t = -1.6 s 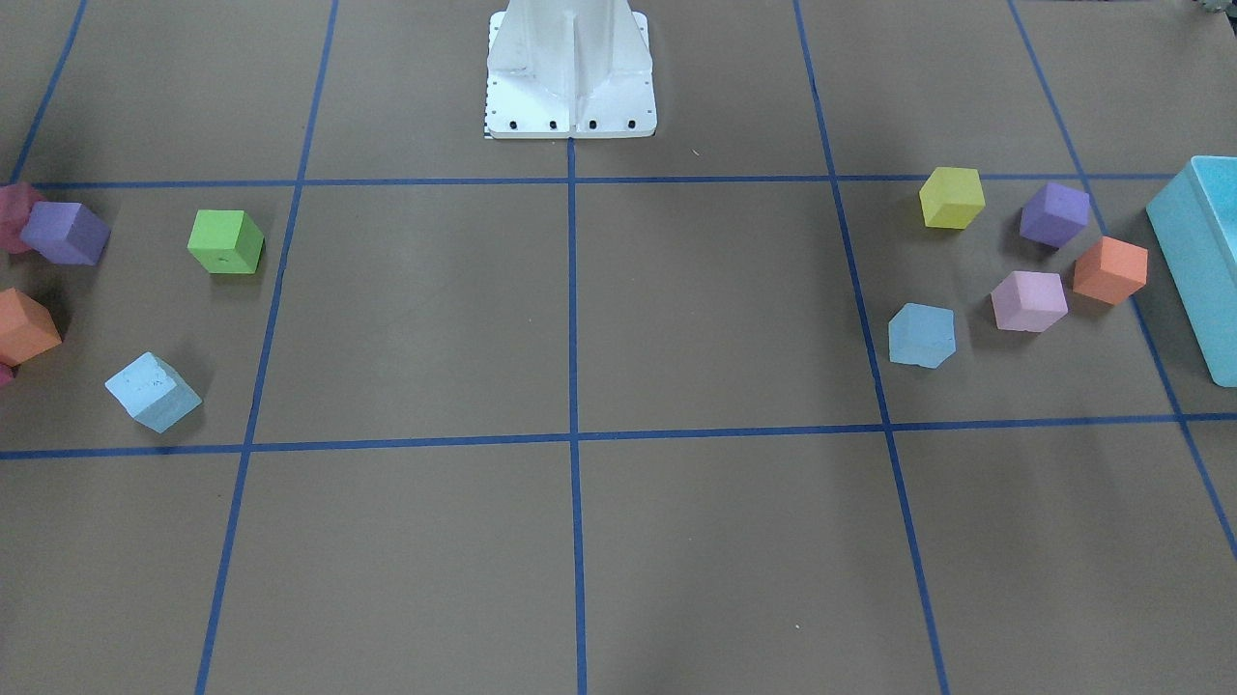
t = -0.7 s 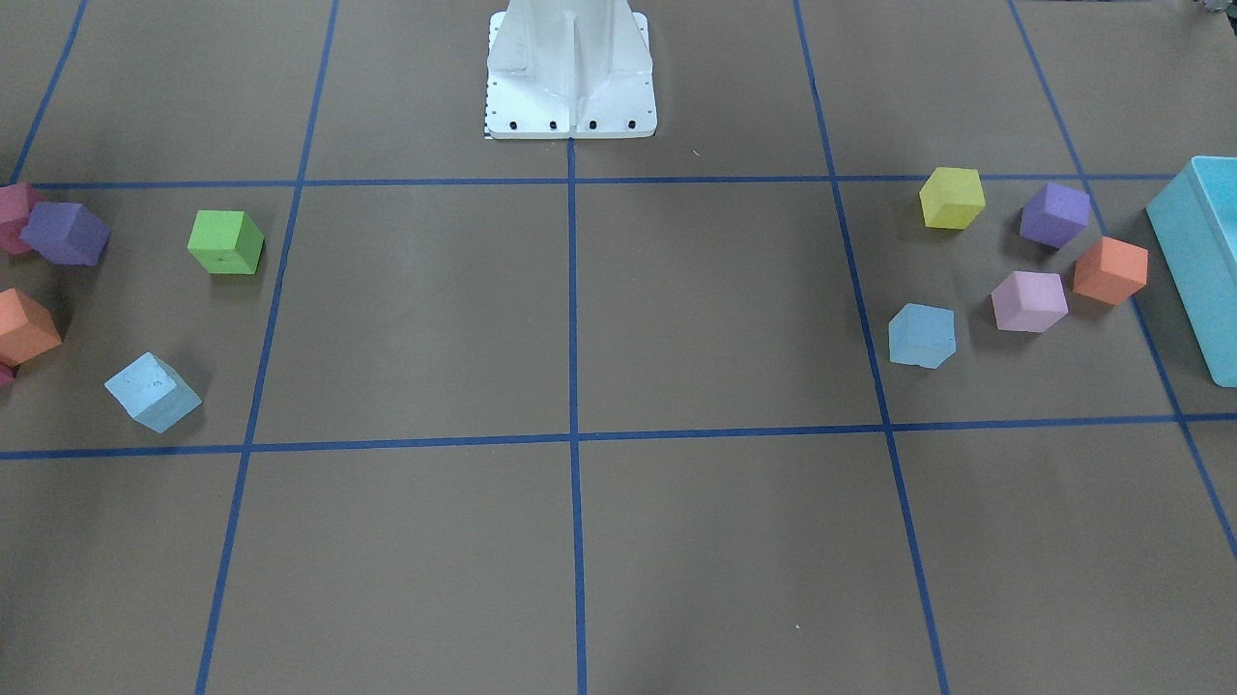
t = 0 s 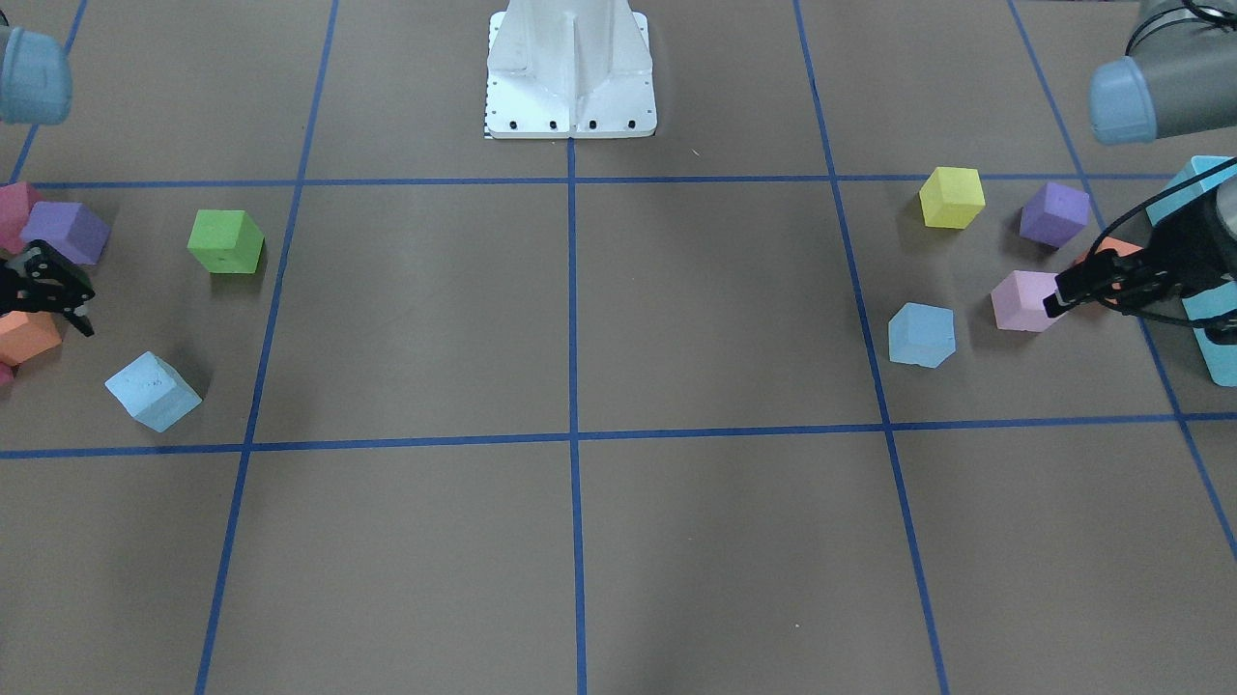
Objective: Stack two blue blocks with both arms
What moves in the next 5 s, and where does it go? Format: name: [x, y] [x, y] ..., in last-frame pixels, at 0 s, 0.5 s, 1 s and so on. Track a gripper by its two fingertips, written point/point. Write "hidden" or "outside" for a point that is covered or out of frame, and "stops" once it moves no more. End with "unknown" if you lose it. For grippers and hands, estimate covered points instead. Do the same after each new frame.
light blue block: [153, 392] [153, 392] [153, 392] [153, 392] [153, 392] [153, 392] [153, 392] [153, 392] [153, 392] [163, 391] [195, 384]
robot's left gripper: [1122, 308]/[1053, 310] [1021, 324]/[952, 328] [988, 345]/[923, 346] [971, 358]/[905, 354] [962, 357]/[897, 352] [972, 353]/[908, 346] [955, 345]/[893, 338] [949, 344]/[887, 337] [948, 344]/[886, 337] [939, 345]/[892, 340] [928, 343]/[892, 340]
robot's right gripper: [85, 334]/outside [180, 332]/[97, 378] [191, 361]/[116, 410] [184, 368]/[111, 417] [178, 365]/[106, 413] [187, 365]/[117, 412] [187, 365]/[118, 411] [190, 369]/[123, 416] [193, 374]/[128, 421] [202, 376]/[146, 417] [208, 380]/[169, 409]

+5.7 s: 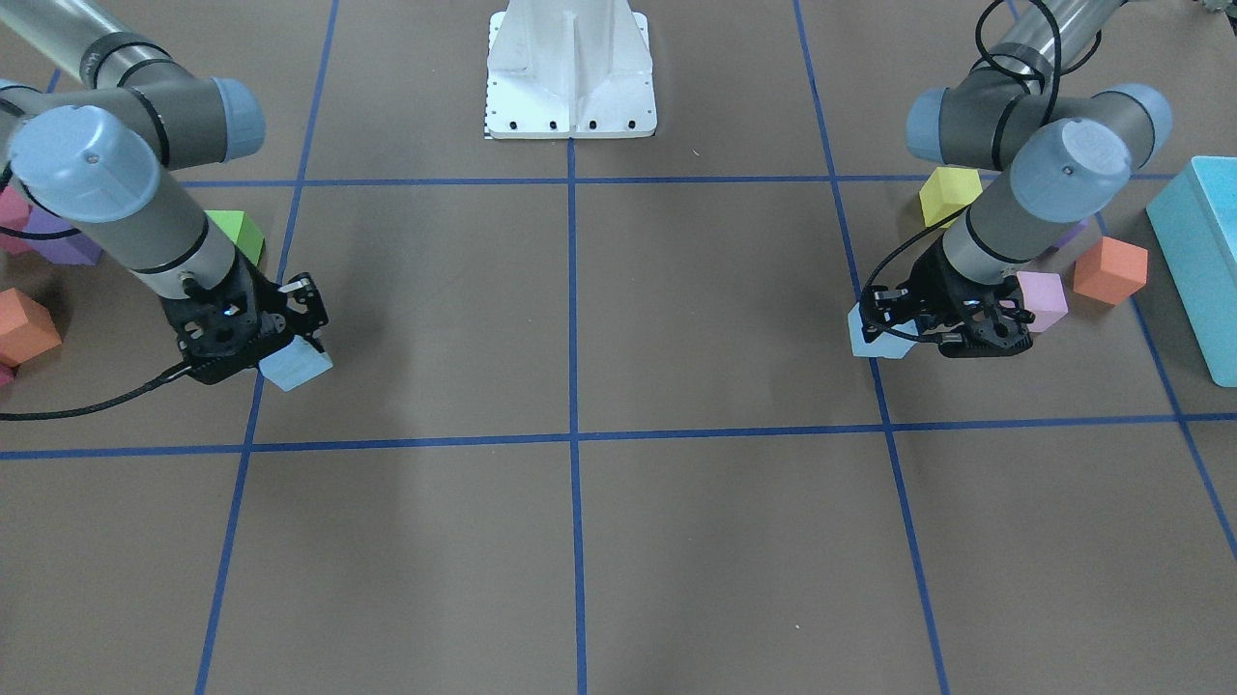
light blue block: [292, 357] [451, 329] [551, 325] [575, 329] stops
light blue block: [881, 328] [835, 330] [808, 332] [787, 330] [758, 326] [697, 318] [636, 309] [589, 303] stops
robot's left gripper: [903, 335]/[866, 335] [861, 335]/[824, 343] [833, 333]/[798, 347] [811, 331]/[776, 347] [792, 327]/[757, 343] [735, 319]/[697, 332] [670, 312]/[629, 319] [625, 317]/[584, 321] [614, 312]/[574, 315] [609, 308]/[566, 309] [619, 305]/[550, 307]
robot's right gripper: [326, 350]/[283, 372] [479, 329]/[434, 339] [580, 331]/[534, 334] [609, 333]/[564, 334] [606, 334]/[552, 336] [600, 340]/[528, 345] [535, 366]/[459, 374] [485, 380]/[406, 391] [476, 383]/[397, 394] stops

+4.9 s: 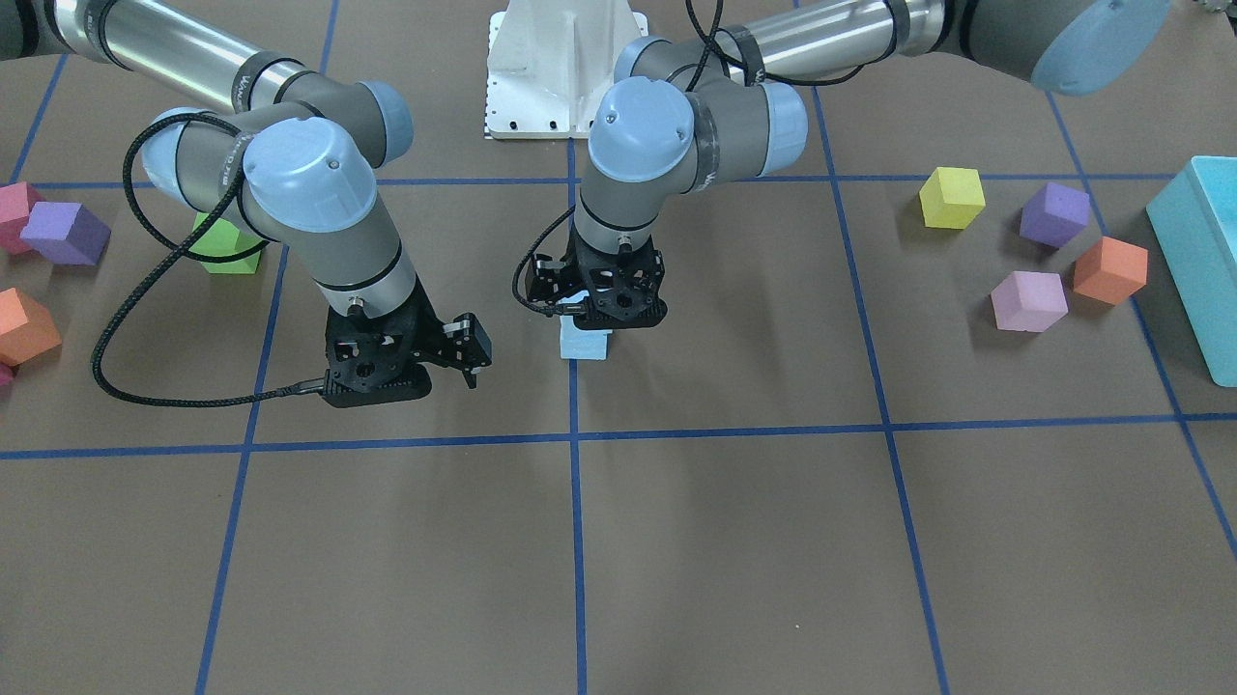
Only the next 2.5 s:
robot's left gripper: [617, 307]/[555, 309] [622, 295]/[550, 295] [756, 305]/[682, 298] [1024, 329]/[948, 311] [1206, 308]/[1132, 293] outside/[1192, 275]
robot's right gripper: [471, 384]/[393, 394] [440, 390]/[360, 399] [231, 403]/[141, 409] outside outside outside

